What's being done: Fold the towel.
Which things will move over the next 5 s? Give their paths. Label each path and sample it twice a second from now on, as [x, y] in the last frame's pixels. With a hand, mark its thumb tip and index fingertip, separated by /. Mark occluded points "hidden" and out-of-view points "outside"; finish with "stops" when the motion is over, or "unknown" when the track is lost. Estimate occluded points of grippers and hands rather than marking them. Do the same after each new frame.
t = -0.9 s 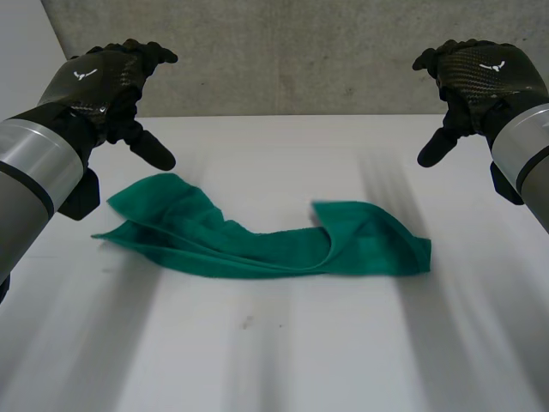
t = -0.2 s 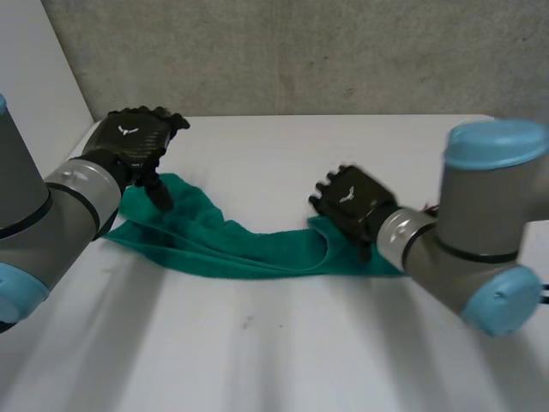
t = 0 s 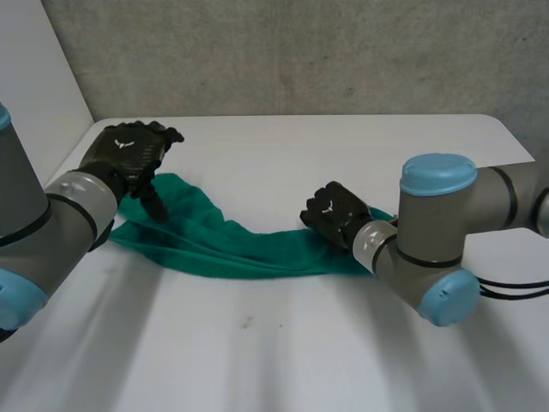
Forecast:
green towel: [262, 242] [294, 215] [311, 207] [305, 227] [298, 248] [294, 227] [279, 149] [284, 168] [298, 227] stops
left robot hand: [163, 218]/[181, 139] [167, 224]/[183, 158] [165, 223]/[178, 170] [152, 209]/[161, 171] [139, 194]/[145, 171] [137, 155]/[143, 138] [120, 130]/[127, 112] [135, 188]/[136, 170] [162, 247]/[159, 230] [161, 249]/[159, 231] [158, 255]/[158, 235]
right robot hand: [336, 245]/[305, 219] [350, 137]/[331, 108] [365, 90]/[354, 60] [382, 133]/[372, 108] [399, 177]/[390, 155] [414, 140]/[406, 120] [444, 102]/[438, 77] [442, 184]/[426, 138] [425, 269]/[384, 215] [411, 274]/[376, 245] [441, 262]/[418, 238]

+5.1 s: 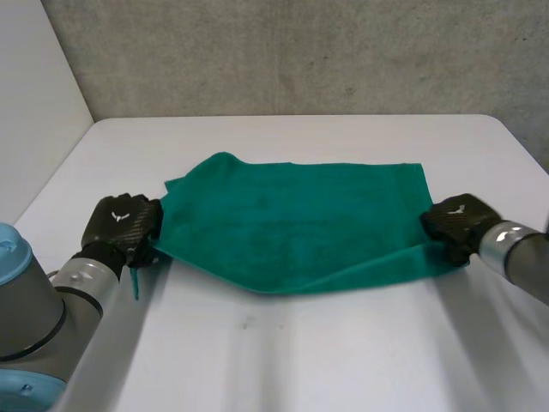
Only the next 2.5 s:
green towel: [300, 224] [296, 221] [291, 218] [307, 245] [291, 86] [296, 201]
left robot hand: [157, 256]/[158, 236] [115, 226]/[119, 206] [74, 196]/[80, 176] [122, 225]/[127, 209] [98, 100]/[100, 84] [119, 245]/[125, 227]
right robot hand: [449, 258]/[429, 234] outside outside [517, 224]/[506, 206] [508, 97]/[502, 79] [499, 255]/[476, 232]

